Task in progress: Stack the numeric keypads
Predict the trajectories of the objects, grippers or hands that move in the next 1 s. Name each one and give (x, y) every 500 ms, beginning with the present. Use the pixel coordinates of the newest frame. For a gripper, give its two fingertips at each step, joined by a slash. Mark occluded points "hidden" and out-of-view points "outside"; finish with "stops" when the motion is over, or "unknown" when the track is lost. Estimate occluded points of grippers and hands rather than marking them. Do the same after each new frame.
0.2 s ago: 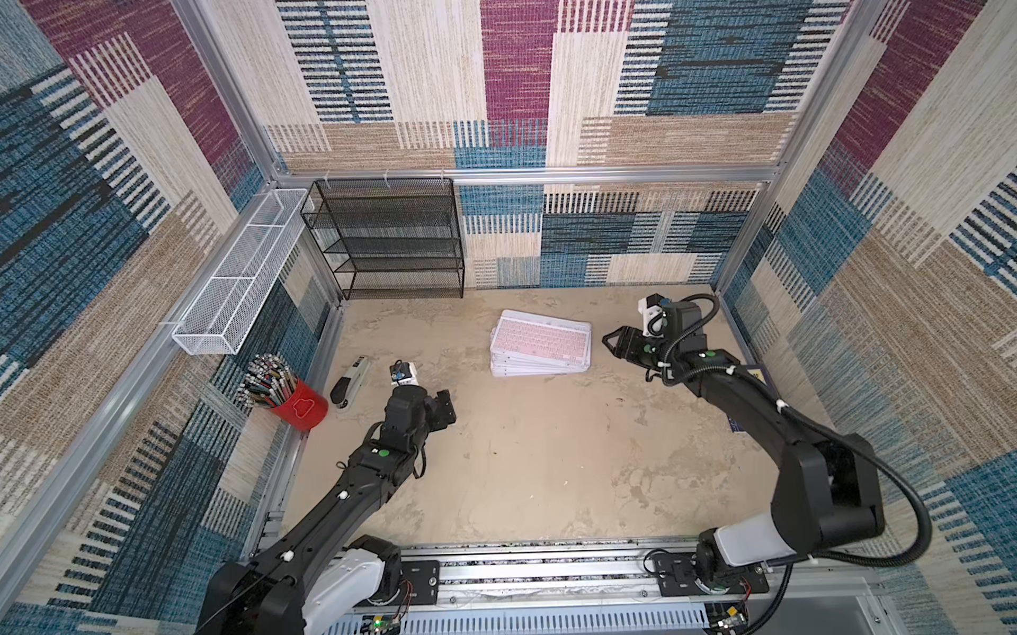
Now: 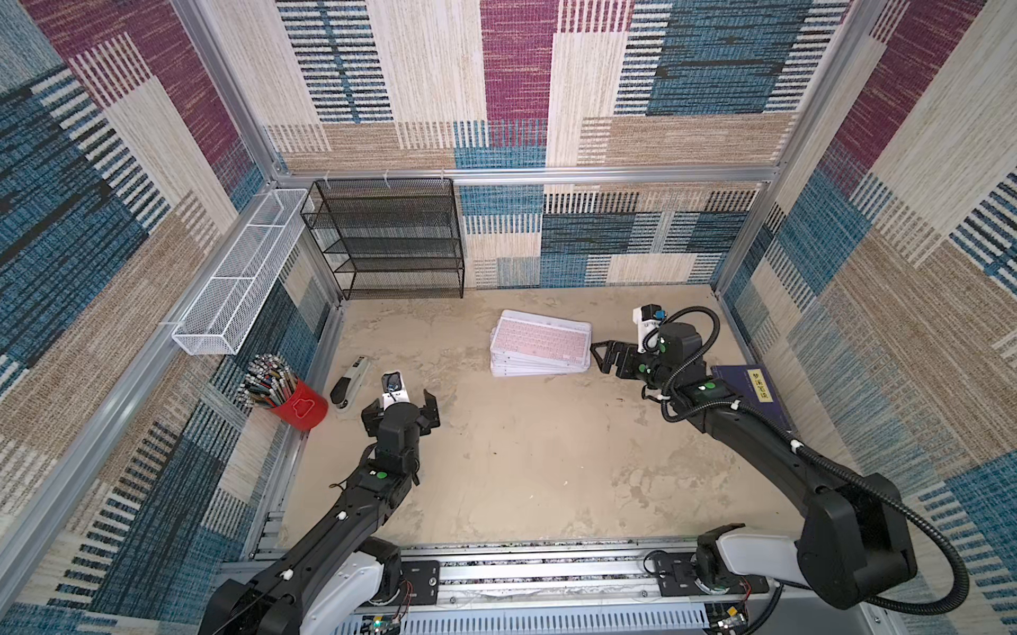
robot's left gripper: (378, 400)/(422, 392) (355, 414)/(396, 401) (366, 388)/(406, 379)
robot's right gripper: (593, 346)/(625, 350) (606, 351)/(644, 350) (655, 363)/(697, 369)

